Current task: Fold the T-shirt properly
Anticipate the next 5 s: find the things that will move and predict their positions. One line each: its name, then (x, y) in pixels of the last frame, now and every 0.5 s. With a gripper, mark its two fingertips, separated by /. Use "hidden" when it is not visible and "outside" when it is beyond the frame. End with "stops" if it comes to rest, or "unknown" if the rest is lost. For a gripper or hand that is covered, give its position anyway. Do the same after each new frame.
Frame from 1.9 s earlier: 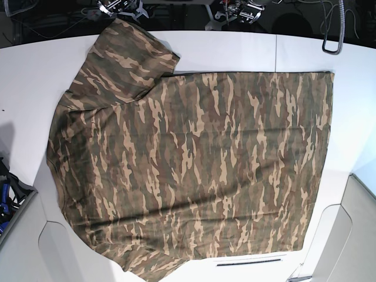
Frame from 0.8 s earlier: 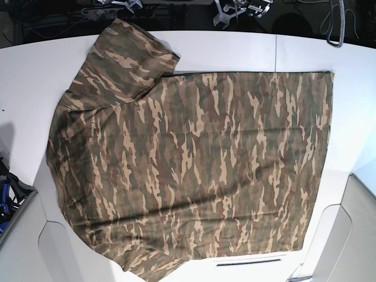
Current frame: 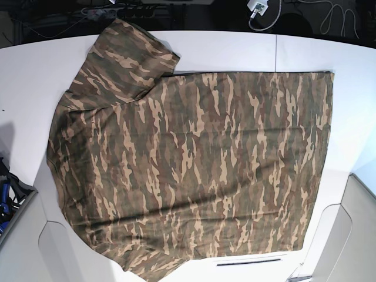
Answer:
camouflage T-shirt: (186, 157) (186, 157) (186, 157) (186, 157) (186, 157) (186, 157) (186, 157) (184, 158) (184, 169) (185, 187) (185, 198)
robot's left gripper: outside (272, 19)/(263, 15) (319, 58)/(300, 53) (340, 84)/(317, 81) (344, 81)/(325, 81) (337, 83)/(321, 85) (312, 82)/(299, 80) (303, 83)/(302, 82) (311, 117)/(310, 116) (321, 143)/(320, 142) (328, 165)/(326, 165)
robot's right gripper: outside (114, 29)/(104, 35) (78, 56)/(62, 59) (105, 63)/(92, 64) (121, 60)/(108, 61) (121, 60)/(108, 60) (122, 59)/(110, 60) (114, 59)/(113, 59) (88, 100)/(87, 100) (80, 147)/(80, 148) (82, 180)/(82, 180)

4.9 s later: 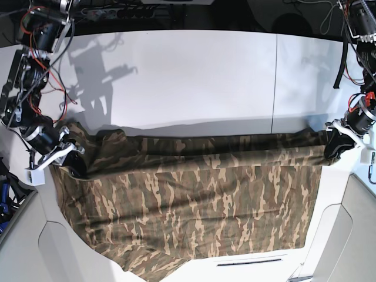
camouflage T-shirt: (185, 197) (187, 202) (188, 206) (188, 206) (188, 206) (188, 206) (188, 206) (188, 206) (188, 202) (186, 187) (182, 167)
robot's left gripper: (328, 158)/(326, 158) (321, 180)/(320, 180) (321, 191)/(320, 191) (326, 186)/(314, 187) (345, 174)/(331, 180) (322, 162)/(308, 168) (318, 161)/(303, 168) (311, 162)/(305, 165) (312, 164)/(311, 164) (315, 147)/(314, 147) (309, 120)/(308, 119)
robot's right gripper: (81, 174)/(80, 173) (85, 204)/(84, 204) (100, 220)/(98, 220) (91, 218)/(78, 216) (52, 191)/(41, 184) (53, 168)/(44, 161) (70, 172)/(57, 163) (64, 169)/(58, 164) (70, 163)/(69, 162) (68, 141)/(67, 140) (56, 113)/(55, 113)

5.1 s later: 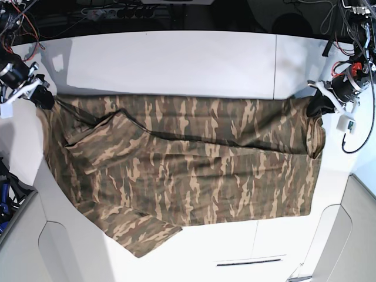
camouflage T-shirt: (181, 163) (179, 146) (176, 129) (175, 123) stops
robot's left gripper: (307, 117)/(306, 116) (306, 96)/(305, 95) (311, 83)/(309, 82) (312, 80)/(302, 74) (343, 95)/(331, 90) (366, 128)/(351, 124) (357, 151)/(344, 150) (330, 165)/(317, 165) (320, 166)/(305, 168) (308, 168)/(296, 170) (300, 174)/(299, 174)
robot's right gripper: (50, 108)/(49, 108) (37, 82)/(36, 82) (39, 68)/(38, 67) (36, 64)/(35, 63) (22, 81)/(12, 76) (8, 139)/outside (40, 171)/(28, 166) (49, 173)/(38, 166) (62, 170)/(51, 165) (80, 172)/(69, 168) (76, 169)/(75, 168)

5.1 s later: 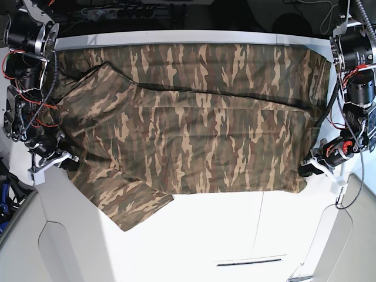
camouflage T-shirt: (176, 123) (176, 123) (173, 110) (167, 98) (167, 98) (167, 98) (168, 98) (169, 97) (169, 95) (171, 89) (173, 84)
robot's left gripper: (301, 176)/(300, 176) (308, 178)/(307, 178) (313, 158)/(312, 158) (308, 122)/(307, 122) (306, 121)/(305, 121) (306, 121)/(306, 121) (306, 122)/(306, 121) (306, 122)/(306, 122) (305, 125)/(305, 124) (305, 118)/(304, 117) (313, 98)/(312, 97)
robot's right gripper: (76, 169)/(75, 168) (76, 176)/(75, 176) (58, 156)/(57, 156) (53, 125)/(52, 125) (53, 142)/(42, 139) (64, 174)/(51, 172) (112, 172)/(99, 171) (121, 170)/(121, 170) (108, 170)/(107, 170) (64, 126)/(64, 126) (58, 96)/(58, 96)

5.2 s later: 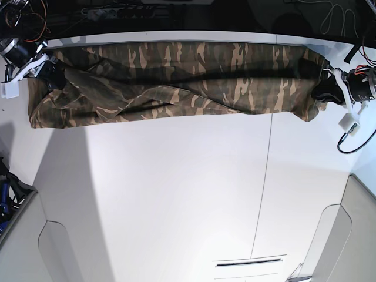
camouflage T-shirt: (173, 82) (173, 82) (173, 82) (173, 82) (173, 82) (173, 82) (175, 87) (189, 100) (200, 110) (174, 102) (174, 102)
robot's left gripper: (313, 97)/(312, 96) (318, 100)/(309, 92) (346, 120)/(332, 113) (333, 101)/(320, 98) (328, 90)/(315, 86) (306, 84)/(293, 79) (298, 94)/(297, 94) (310, 130)/(309, 129) (331, 152)/(330, 151) (256, 126)/(254, 124) (232, 136)/(218, 120)
robot's right gripper: (61, 87)/(60, 87) (61, 82)/(50, 81) (24, 106)/(24, 106) (61, 105)/(60, 105) (69, 100)/(68, 100) (69, 102)/(69, 102) (71, 106)/(70, 106) (51, 116)/(44, 113) (36, 115)/(29, 112) stops

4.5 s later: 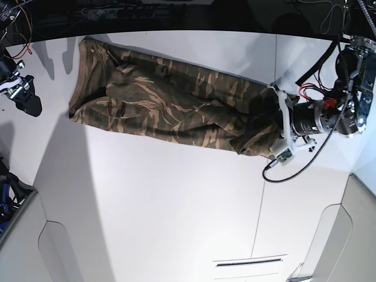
camouflage T-shirt: (174, 102) (174, 102) (173, 102) (175, 102) (175, 102) (175, 102) (175, 103) (178, 104) (181, 106) (160, 108) (120, 122)
robot's left gripper: (256, 126)/(254, 124) (232, 136)/(218, 120) (215, 128)/(203, 111) (264, 143)/(250, 130) (262, 126)/(248, 114) (254, 127)/(240, 116) (256, 125)/(241, 114) (256, 126)/(241, 114) (255, 126)/(240, 115) (281, 139)/(268, 129) (275, 105)/(261, 96)
robot's right gripper: (36, 114)/(29, 111) (36, 114)/(29, 110) (36, 114)/(29, 111) (40, 111)/(32, 107) (75, 91)/(68, 87) (103, 90)/(96, 87) (116, 94)/(109, 91) (128, 92)/(120, 90) (124, 99)/(123, 99) (87, 106)/(86, 106) (36, 160)/(35, 160)

